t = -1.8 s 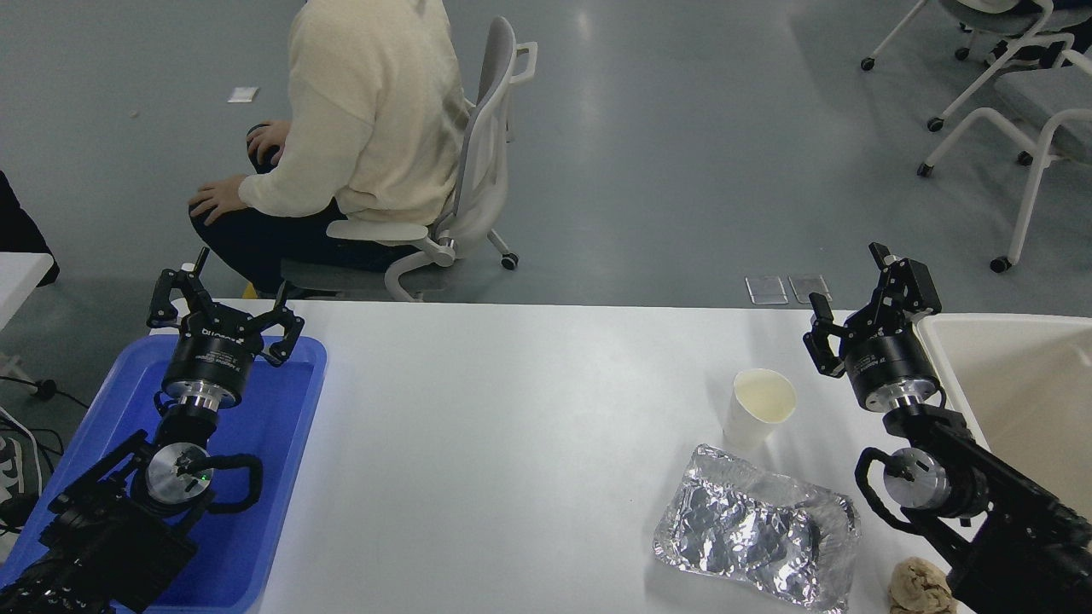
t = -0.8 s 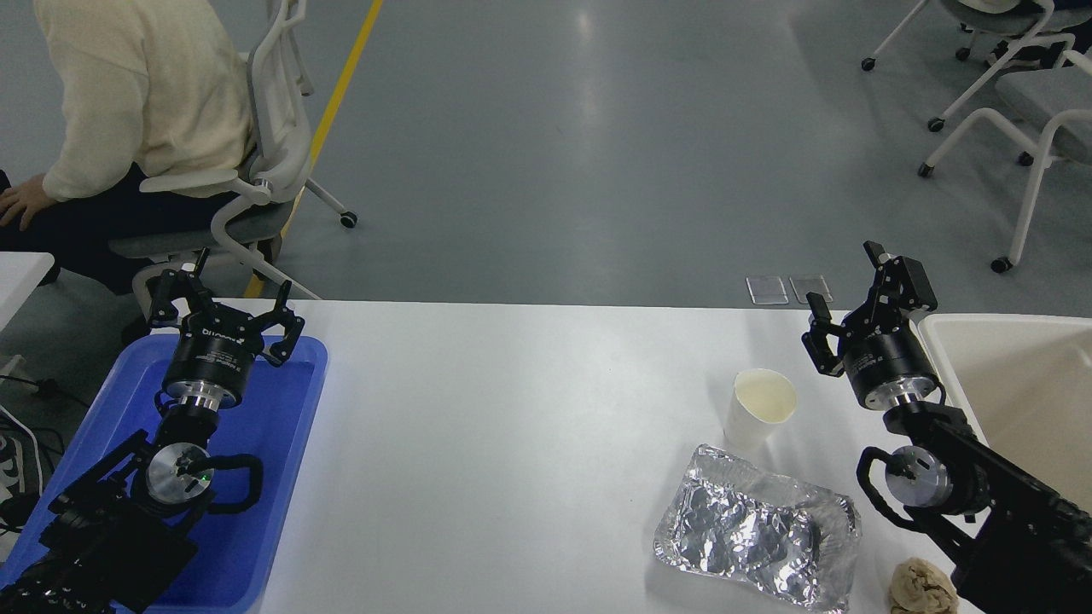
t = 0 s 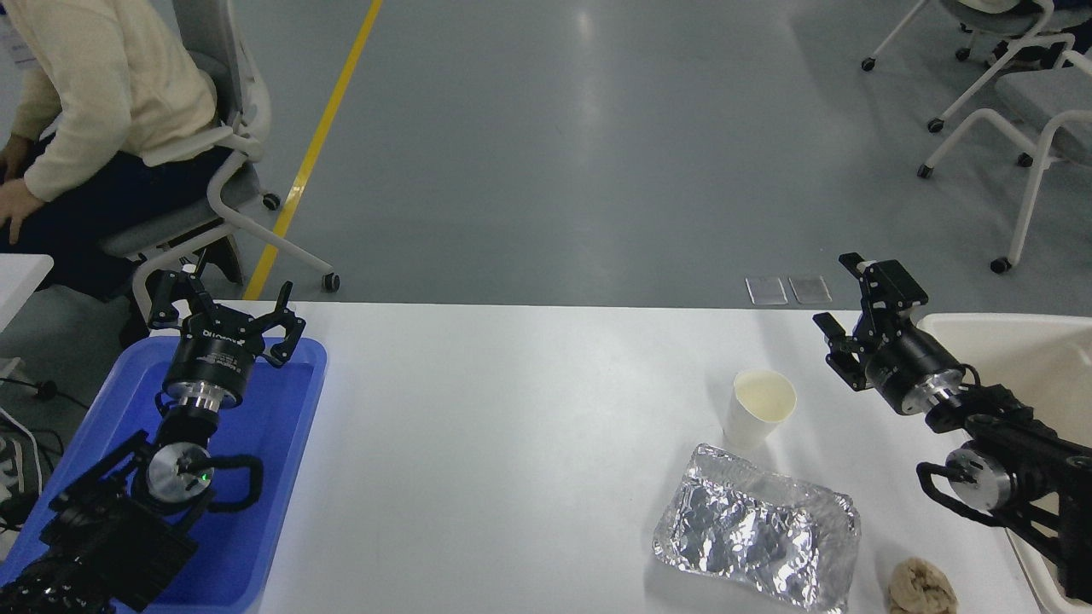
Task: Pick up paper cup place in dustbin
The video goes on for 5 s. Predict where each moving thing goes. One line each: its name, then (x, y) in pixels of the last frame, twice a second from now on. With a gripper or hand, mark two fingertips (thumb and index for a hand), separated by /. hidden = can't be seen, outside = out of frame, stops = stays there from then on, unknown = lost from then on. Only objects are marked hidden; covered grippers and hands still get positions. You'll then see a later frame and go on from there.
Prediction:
right gripper: (819, 317)/(846, 258) (793, 292)/(777, 244) (827, 339)/(841, 321) (892, 395)/(985, 403) (879, 338)/(978, 326) (850, 314)/(947, 299) (805, 330)/(893, 326) (783, 376)/(862, 373) (765, 397)/(826, 390) (759, 405)/(787, 403) (773, 403)/(783, 410)
left hand: (20, 164)/(9, 181) (33, 185)/(9, 206) (49, 183)/(26, 205) (62, 159)/(64, 181) (67, 155)/(82, 177) stops
right hand: (3, 201)/(0, 230) (83, 189)/(85, 216) (135, 174)/(131, 201) (142, 163)/(126, 192) stops

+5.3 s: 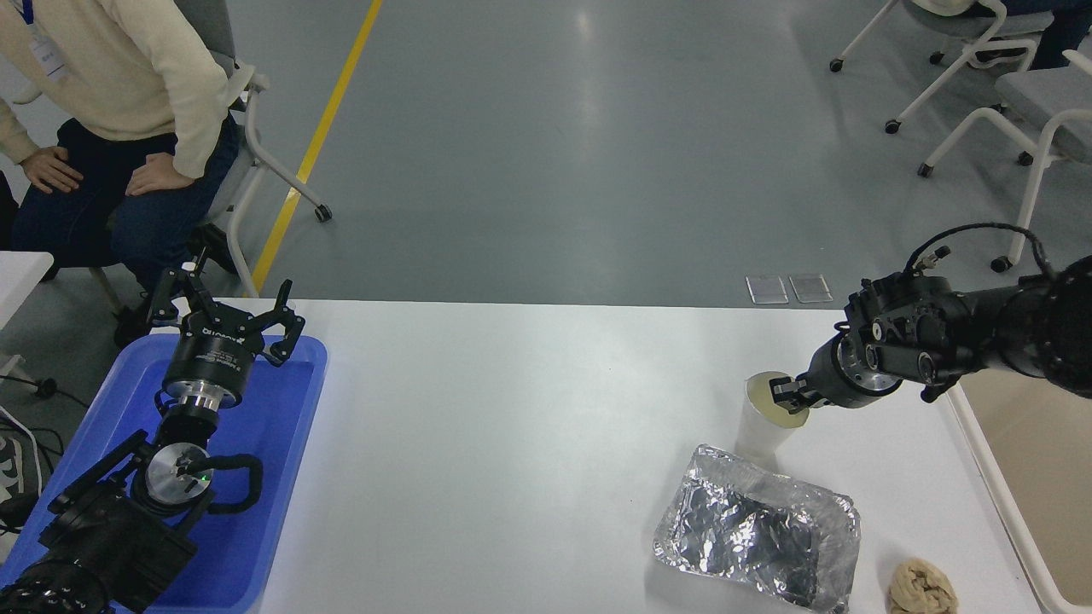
white paper cup: (771, 414) (791, 389) (826, 265) (841, 215) (940, 242) (1072, 333) (1083, 431) hidden hidden (1083, 426) hidden
right gripper: (780, 399)/(792, 408) (809, 369)/(819, 380) (857, 251)/(865, 260) (873, 203)/(883, 212) (976, 234)/(986, 239) outside outside outside outside outside outside

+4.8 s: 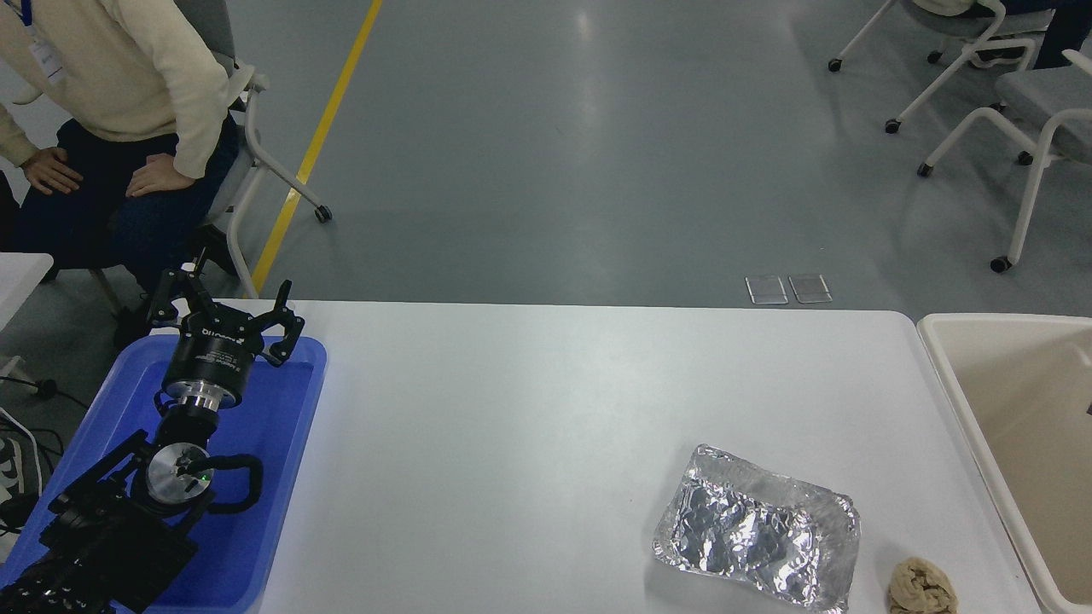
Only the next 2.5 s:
right gripper: outside outside (1072, 379)/(1090, 394) (1024, 361)/(1082, 384) (942, 350)/(1040, 368) (894, 324)/(996, 327)

